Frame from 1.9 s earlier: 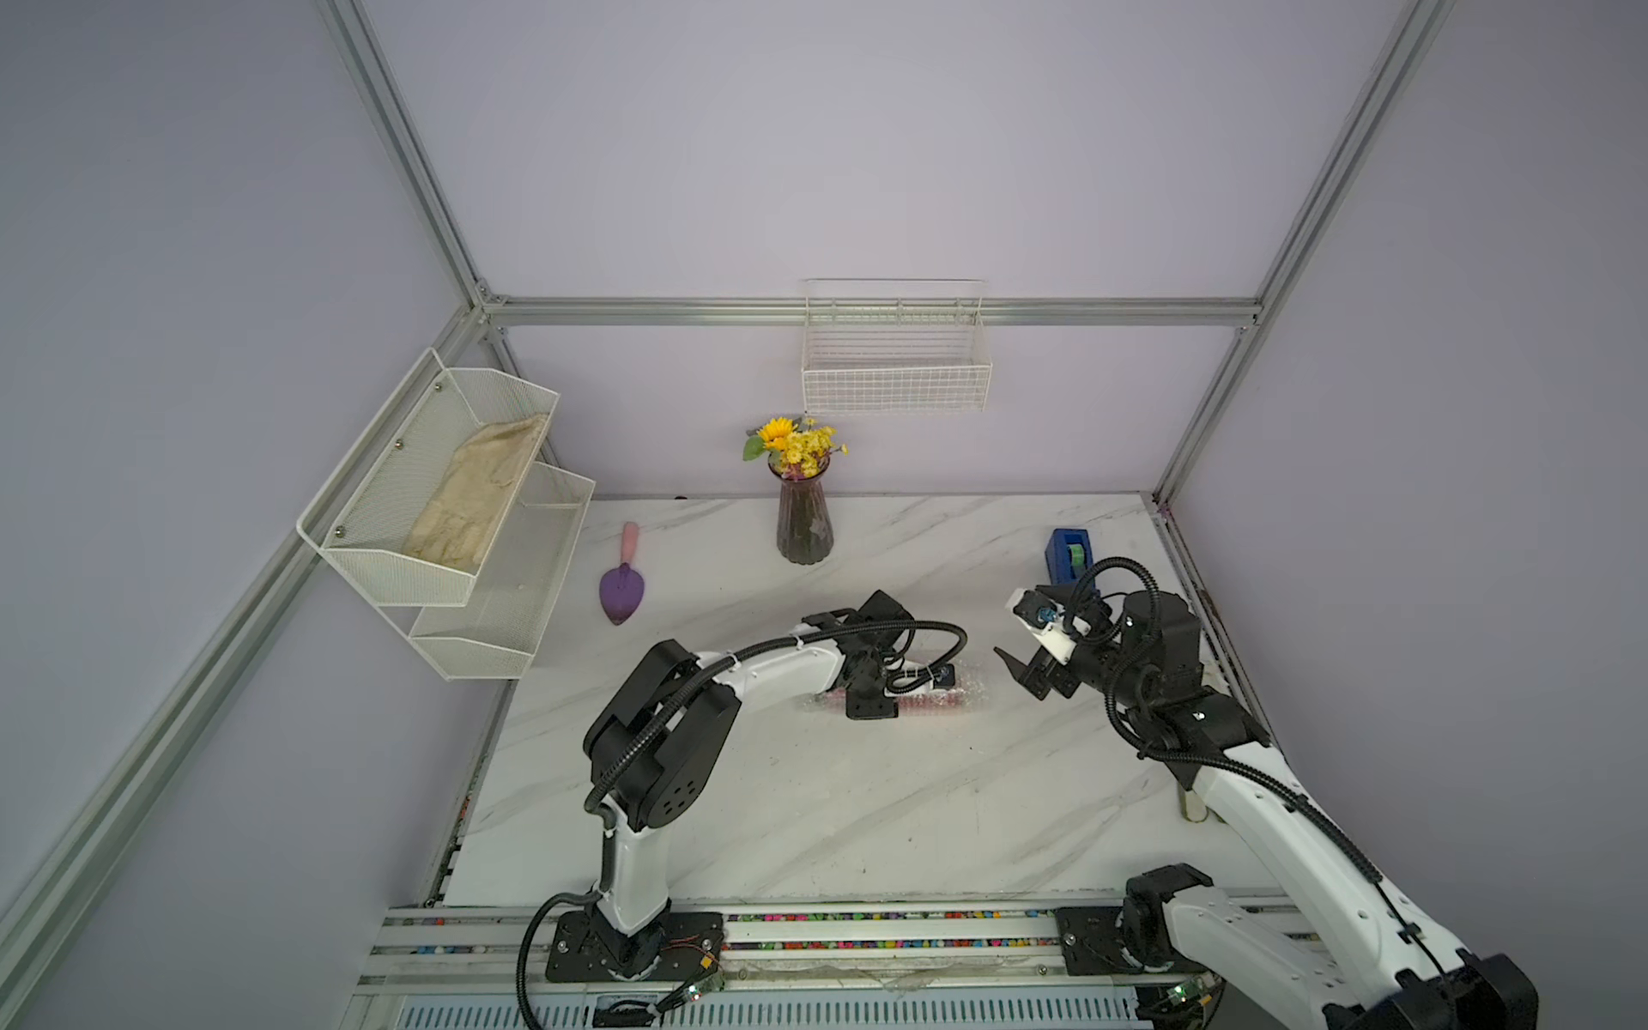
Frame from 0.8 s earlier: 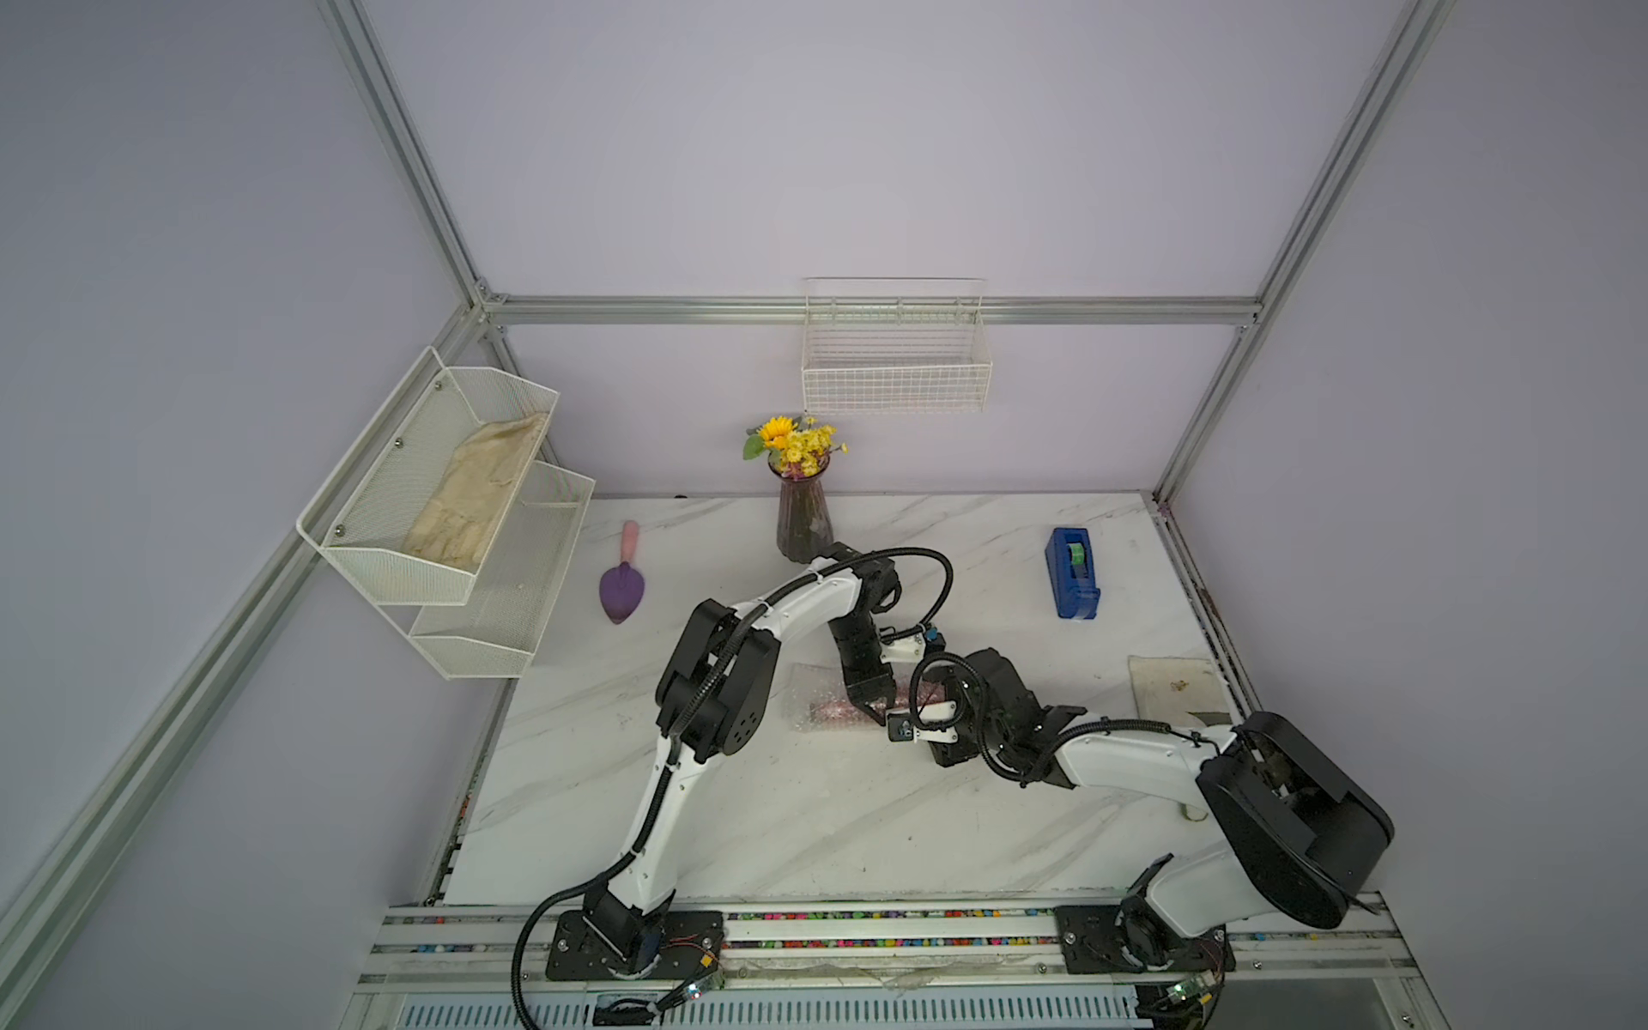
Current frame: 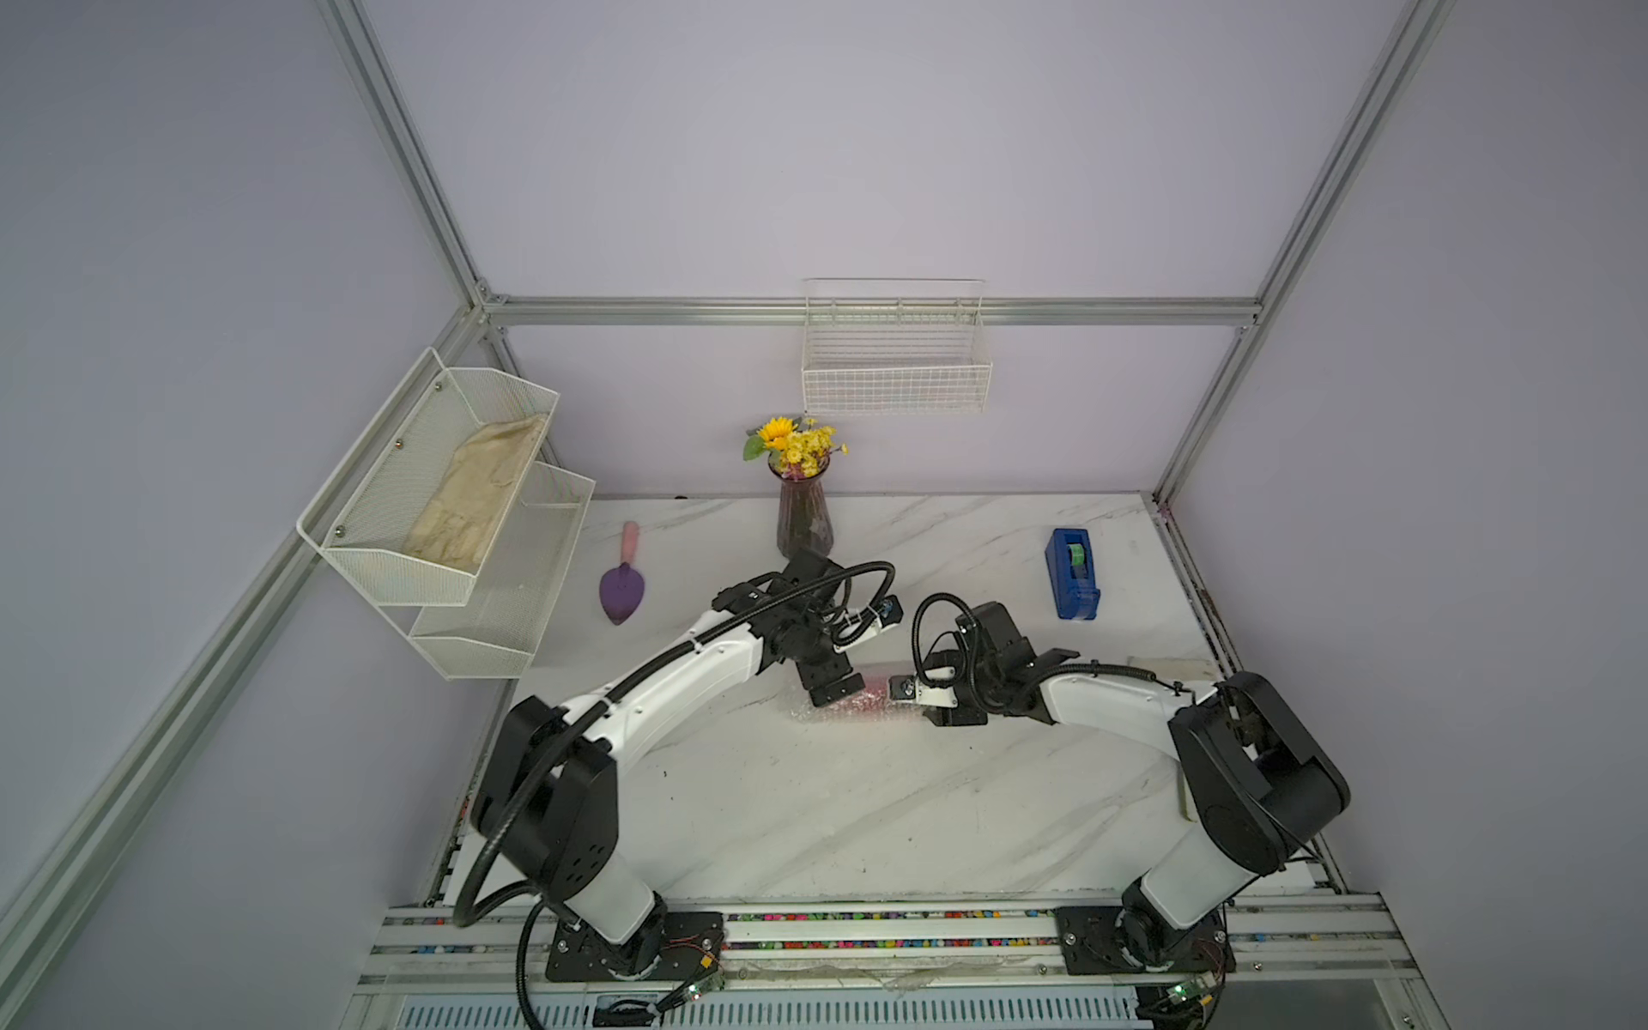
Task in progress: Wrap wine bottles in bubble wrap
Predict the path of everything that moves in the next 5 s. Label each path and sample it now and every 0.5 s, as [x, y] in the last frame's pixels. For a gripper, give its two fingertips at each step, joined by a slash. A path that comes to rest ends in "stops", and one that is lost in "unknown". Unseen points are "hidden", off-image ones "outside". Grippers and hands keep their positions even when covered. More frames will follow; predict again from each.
robot's left gripper: [833, 624]/[855, 686] [844, 644]/[849, 713] [895, 654]/[882, 709] [893, 668]/[888, 701] [882, 667]/[883, 699] [880, 680]/[883, 704] [879, 694]/[884, 716] [855, 661]/[868, 709] [819, 614]/[837, 683] [859, 663]/[859, 726] [870, 665]/[871, 698]
robot's right gripper: [925, 711]/[923, 674] [924, 711]/[924, 680] [922, 710]/[921, 682] [936, 692]/[945, 643] [989, 663]/[1025, 601] [944, 747]/[950, 678] [919, 726]/[917, 668] [909, 707]/[906, 670] [909, 696]/[906, 667] stops

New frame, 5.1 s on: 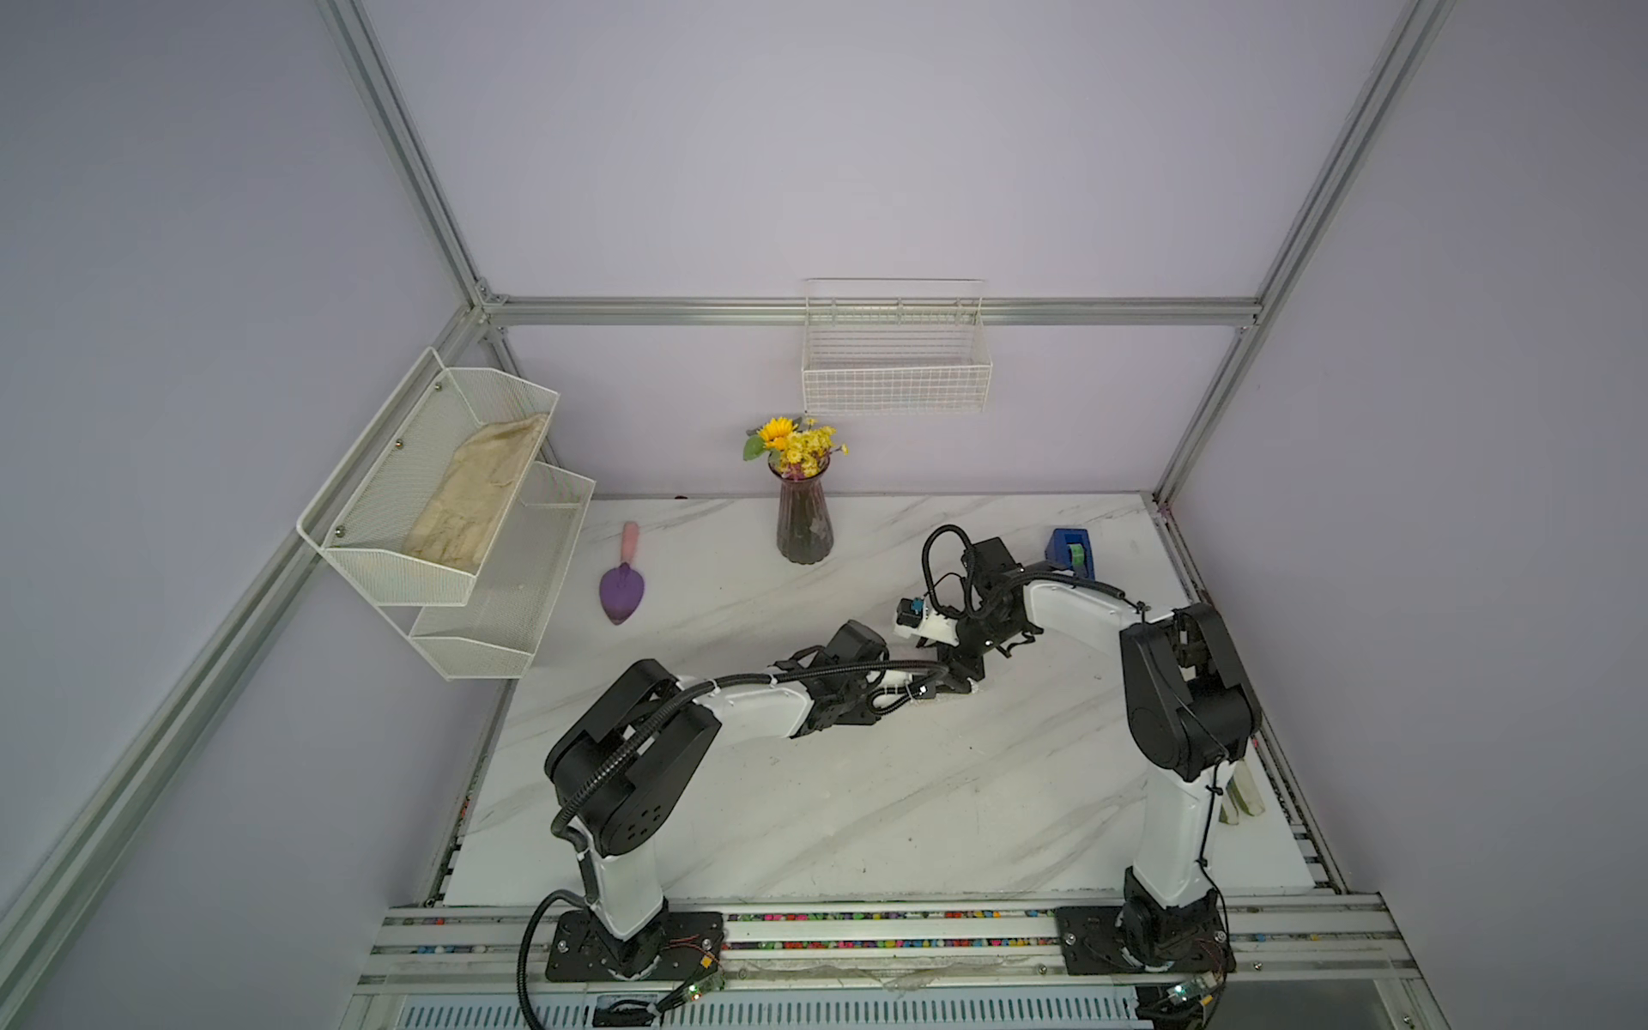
robot's right gripper: [918, 693]/[918, 654] [954, 633]/[974, 587] [1096, 574]/[1144, 598] [1092, 616]/[1120, 646] [1072, 594]/[1093, 619] [1063, 593]/[1085, 615] [1060, 601]/[1087, 622] [1054, 598]/[1077, 618] stops

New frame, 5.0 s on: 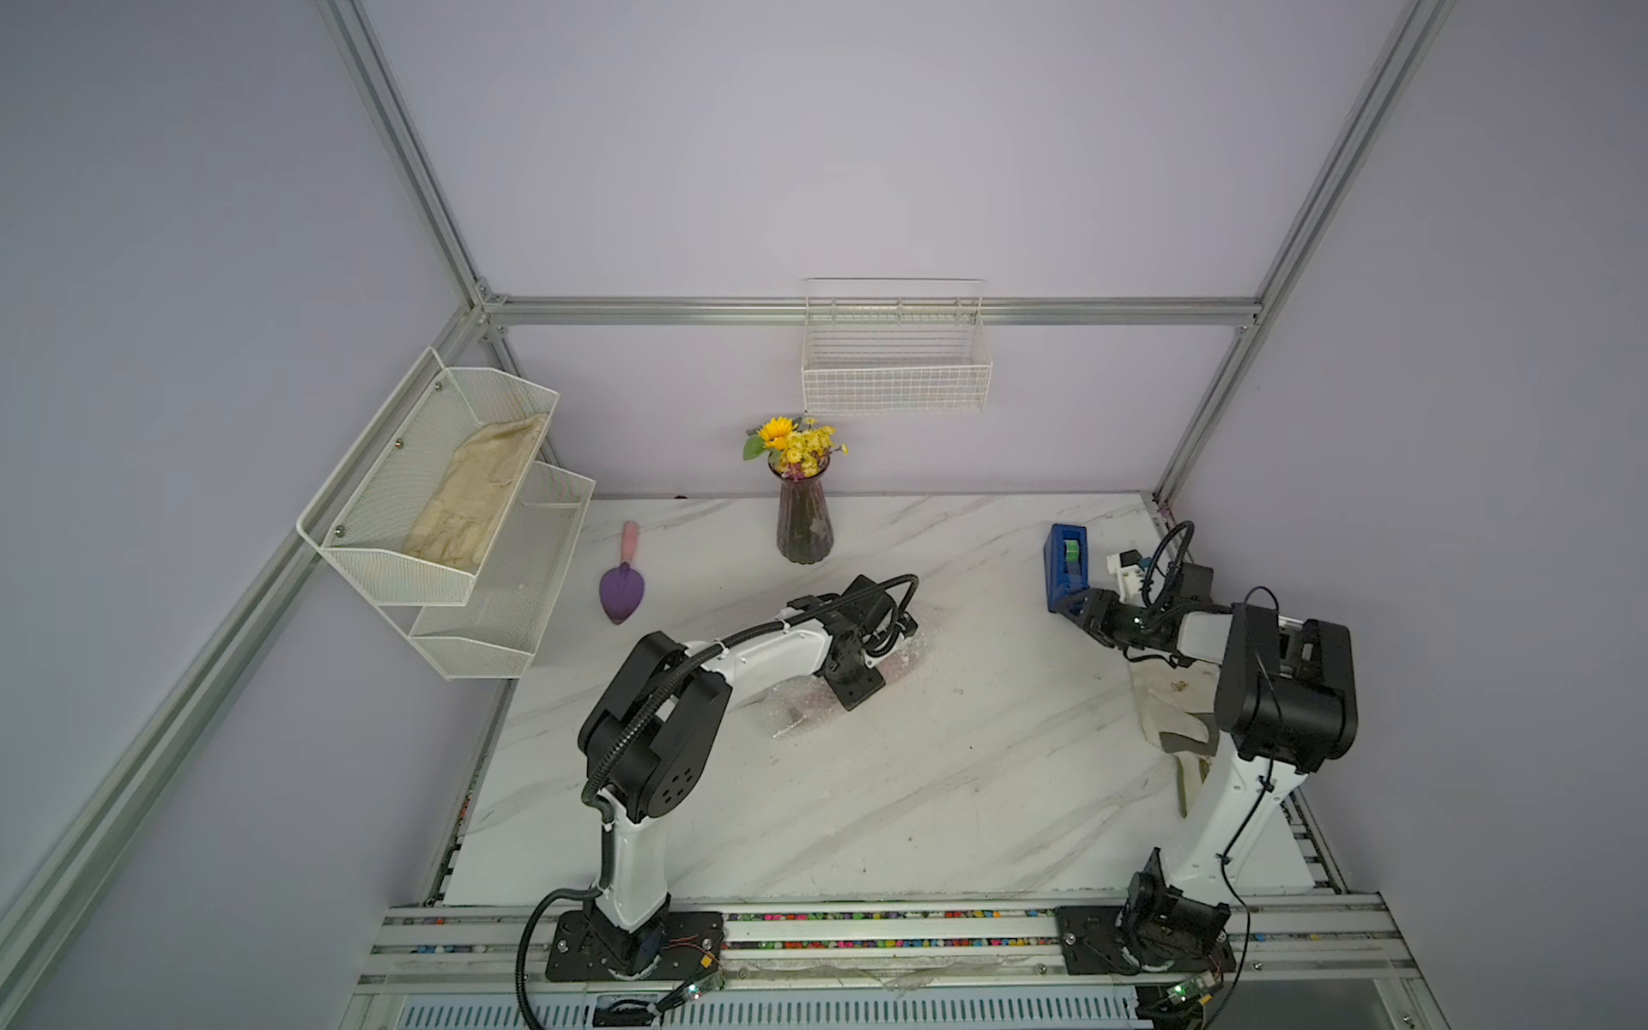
robot's right gripper: [1055, 603]/[1068, 613] [1060, 609]/[1064, 612] [1069, 612]/[1070, 612] [1080, 618]/[1081, 618] [1086, 616]/[1106, 621] [1075, 599]/[1116, 621] [1125, 616]/[1173, 649] [1073, 599]/[1101, 625] [1054, 594]/[1074, 614] [1055, 597]/[1069, 612] [1061, 606]/[1066, 610]

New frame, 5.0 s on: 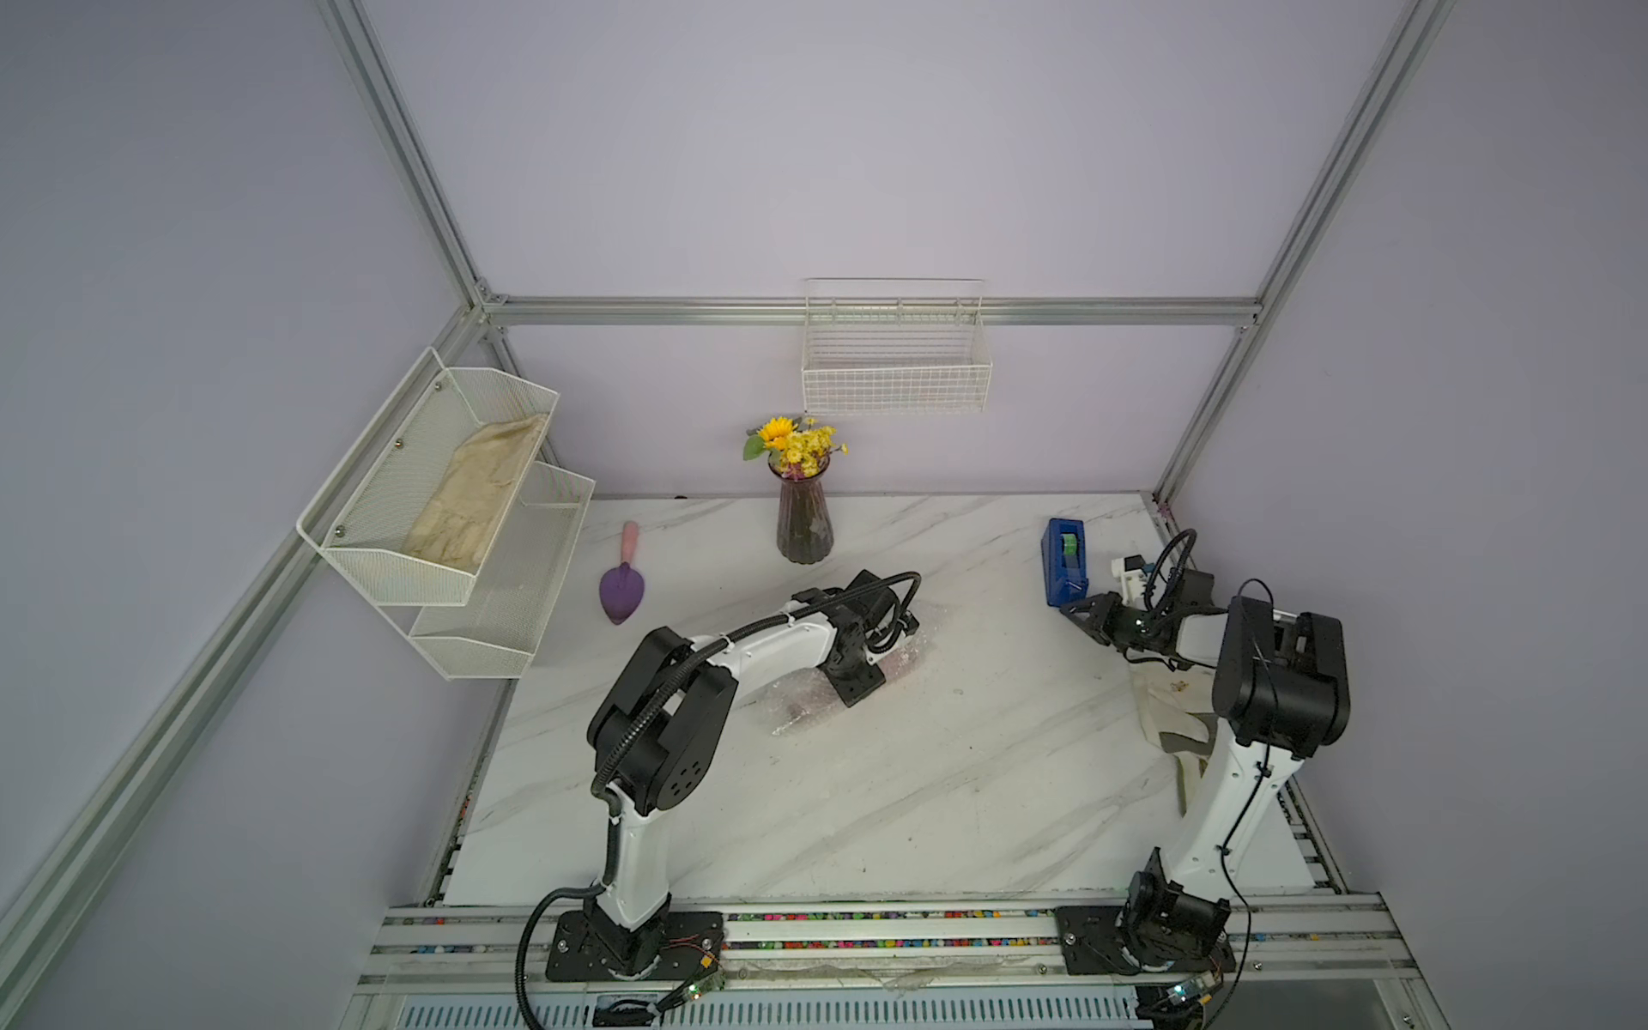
robot's right gripper: [1062, 607]/[1065, 610] [1079, 607]/[1080, 608] [1102, 615]/[1104, 616] [1038, 584]/[1039, 584] [955, 662]/[955, 662] [924, 692]/[924, 692] [907, 688]/[908, 689] stops

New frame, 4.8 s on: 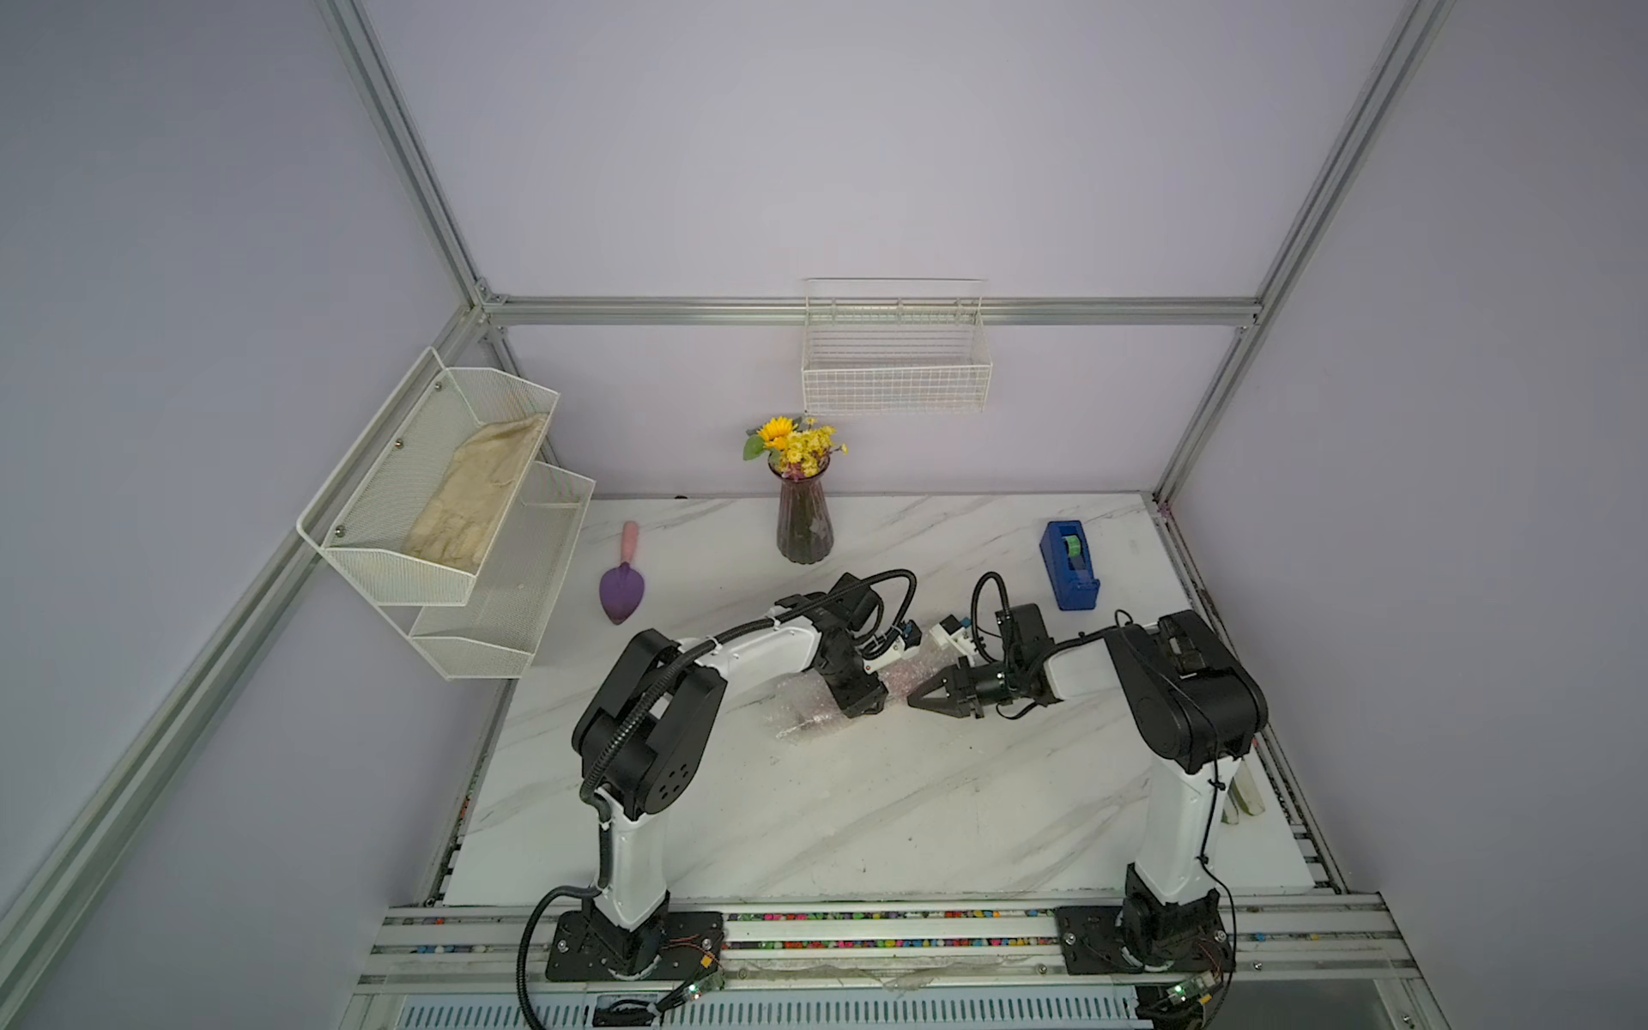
robot's right gripper: [911, 701]/[911, 701] [908, 691]/[915, 701] [921, 679]/[935, 698] [958, 670]/[964, 678] [920, 669]/[920, 669] [916, 678]/[916, 678] [921, 688]/[922, 688] [920, 695]/[920, 695] [927, 681]/[932, 687] [951, 678]/[966, 689] [972, 649]/[993, 662]

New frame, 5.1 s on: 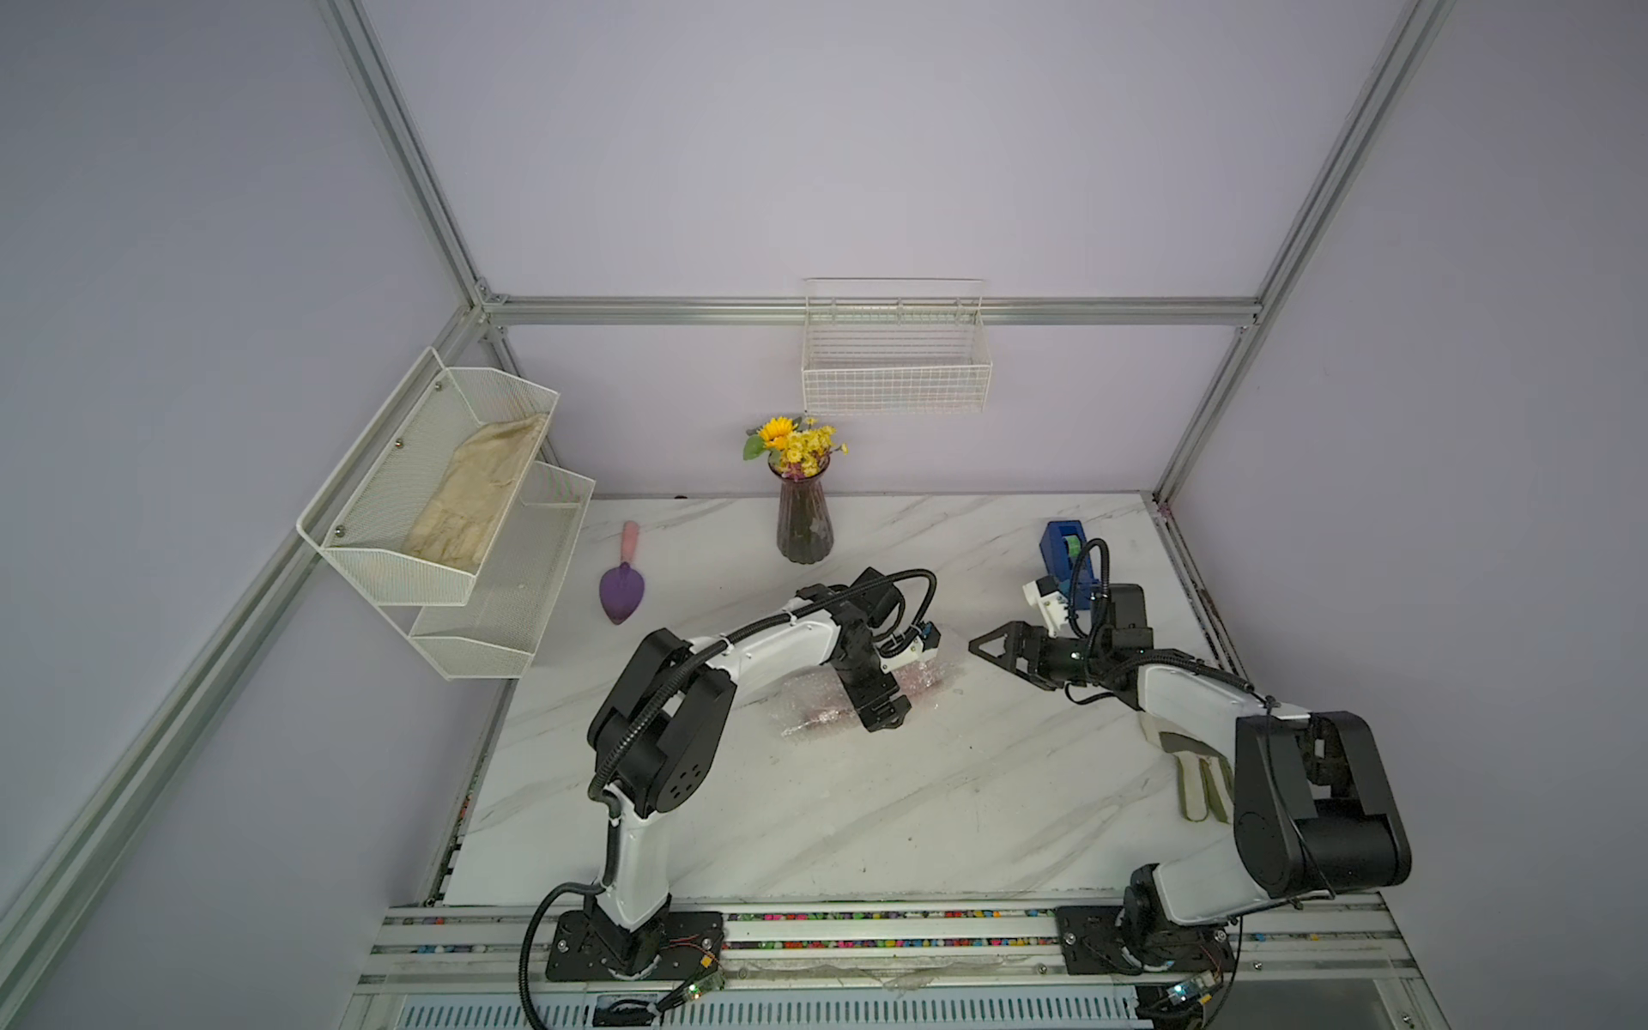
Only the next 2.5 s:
robot's left gripper: [872, 674]/[899, 723] [872, 588]/[910, 643] [662, 605]/[729, 619] [596, 668]/[664, 657] [627, 637]/[690, 633] [625, 636]/[688, 631]
robot's right gripper: [972, 645]/[998, 660] [997, 612]/[1034, 623] [1048, 649]/[1105, 656] [1043, 614]/[1100, 618] [1046, 602]/[1103, 608] [1047, 601]/[1105, 607]

